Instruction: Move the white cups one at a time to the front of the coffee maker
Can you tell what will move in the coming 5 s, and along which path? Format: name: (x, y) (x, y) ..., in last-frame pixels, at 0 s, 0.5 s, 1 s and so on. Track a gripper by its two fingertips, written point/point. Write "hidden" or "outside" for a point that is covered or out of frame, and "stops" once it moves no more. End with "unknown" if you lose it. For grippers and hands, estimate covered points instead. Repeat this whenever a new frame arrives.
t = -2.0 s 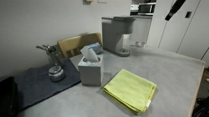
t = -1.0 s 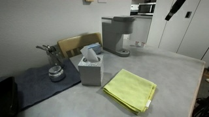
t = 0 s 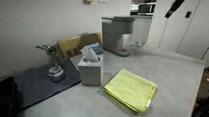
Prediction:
gripper: (168, 15)/(167, 18) (168, 12)/(166, 16) (168, 15)/(166, 19) (168, 21)/(166, 26) (167, 22)/(165, 27) (166, 22)/(164, 27) (163, 24)/(161, 29) (158, 21)/(155, 26) (157, 22)/(154, 26) (156, 27)/(153, 31) (153, 31)/(150, 35)

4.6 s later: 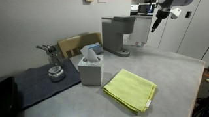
gripper: (156, 28)/(153, 32) (153, 32)/(150, 36) (151, 38)/(149, 41) (151, 38)/(148, 41) (146, 41)/(143, 44) (145, 40)/(141, 44) (145, 40)/(141, 44) (146, 40)/(142, 44) (144, 42)/(141, 46) stops

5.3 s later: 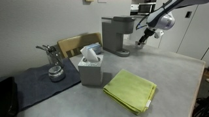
small white coffee pod cup: (142, 45) (142, 45) (142, 45) (142, 45) (142, 45) (142, 45) (142, 44) (142, 43) (143, 43) (143, 45) (145, 48)

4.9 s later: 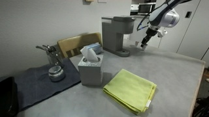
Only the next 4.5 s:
small white coffee pod cup: (144, 47) (149, 50) (154, 52) (155, 55) (154, 57) (151, 60) (149, 62) stops
gripper: (144, 45)/(142, 47) (148, 48)/(147, 50) (153, 50)/(152, 53) (154, 53)/(153, 55) (152, 56)/(151, 58) (148, 59)/(147, 61) (147, 60)/(146, 62) (148, 59)/(147, 63) (149, 58)/(147, 63) (150, 56)/(148, 61)

